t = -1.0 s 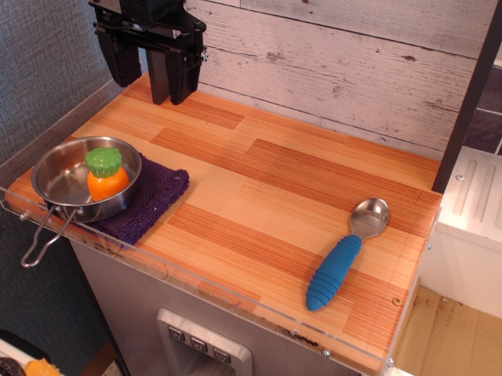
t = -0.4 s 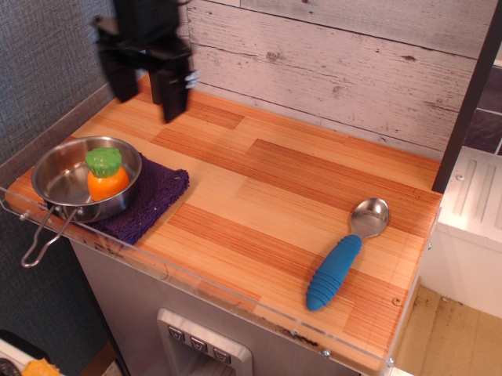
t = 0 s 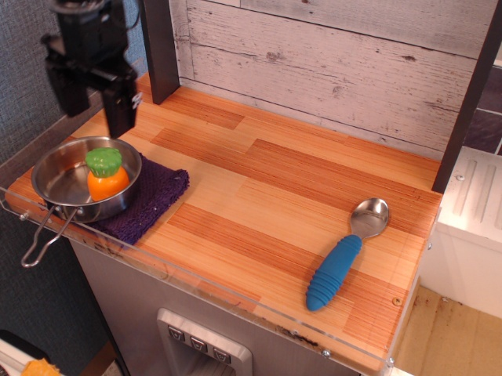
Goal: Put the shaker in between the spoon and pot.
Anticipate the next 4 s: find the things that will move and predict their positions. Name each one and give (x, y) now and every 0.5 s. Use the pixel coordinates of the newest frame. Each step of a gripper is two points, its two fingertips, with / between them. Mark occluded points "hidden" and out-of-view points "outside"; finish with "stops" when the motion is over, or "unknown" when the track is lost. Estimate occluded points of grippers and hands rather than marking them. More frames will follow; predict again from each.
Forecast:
orange pineapple-shaped shaker with green top: (107, 175) (106, 175) (105, 176) (131, 154) (177, 187) (213, 221) (235, 242) (235, 246) (235, 247)
black robot gripper: (76, 112)/(120, 134) (74, 153)/(116, 176) (77, 171)/(107, 187) (97, 145)/(131, 162) (140, 172)/(175, 193) (182, 210)/(212, 235) (207, 233)/(235, 259) (187, 175)/(226, 208) (155, 119)/(204, 146)

